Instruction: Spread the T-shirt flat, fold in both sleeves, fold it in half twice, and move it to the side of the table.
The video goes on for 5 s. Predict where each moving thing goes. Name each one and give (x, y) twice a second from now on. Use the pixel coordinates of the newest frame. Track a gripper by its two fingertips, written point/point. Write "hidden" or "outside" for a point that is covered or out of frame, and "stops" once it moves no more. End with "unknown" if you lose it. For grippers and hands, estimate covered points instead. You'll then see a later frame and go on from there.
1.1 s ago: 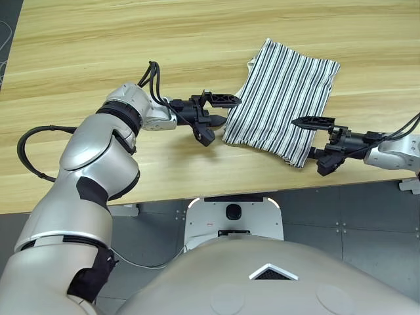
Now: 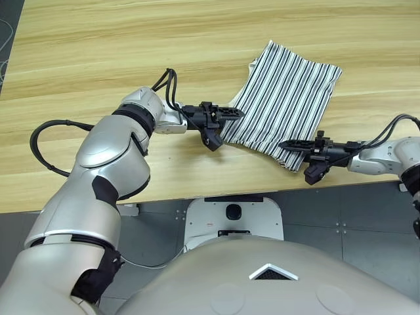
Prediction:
black-and-white striped T-shirt: (282, 105) (281, 106) (277, 110) (269, 117) (272, 108) (272, 106) (272, 103) (271, 102) stops
left gripper: (245, 114)/(240, 117) (240, 123)/(237, 124) (236, 137)/(234, 138) (227, 145)/(226, 146) (242, 103)/(242, 105) (242, 90)/(242, 93) (243, 77)/(243, 80) (242, 76)/(243, 79) (247, 75)/(250, 78) (201, 32)/(229, 39) (146, 4)/(187, 6)
right gripper: (278, 145)/(281, 148) (274, 145)/(276, 147) (271, 145)/(273, 146) (288, 141)/(288, 143) (284, 112)/(282, 114) (288, 106)/(287, 108) (293, 101)/(291, 103) (292, 102)/(290, 103) (298, 91)/(295, 93) (357, 42)/(326, 53) (306, 24)/(276, 68)

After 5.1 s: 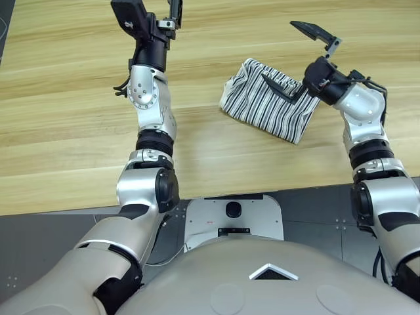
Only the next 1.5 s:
black-and-white striped T-shirt: (273, 100) (288, 94) (310, 89) (352, 89)
left gripper: (135, 0)/(178, 0) (109, 0)/(153, 0) (83, 0)/(130, 0) (68, 0)/(117, 0)
right gripper: (290, 22)/(262, 74) (300, 47)/(269, 78) (327, 66)/(295, 78) (408, 64)/(375, 62)

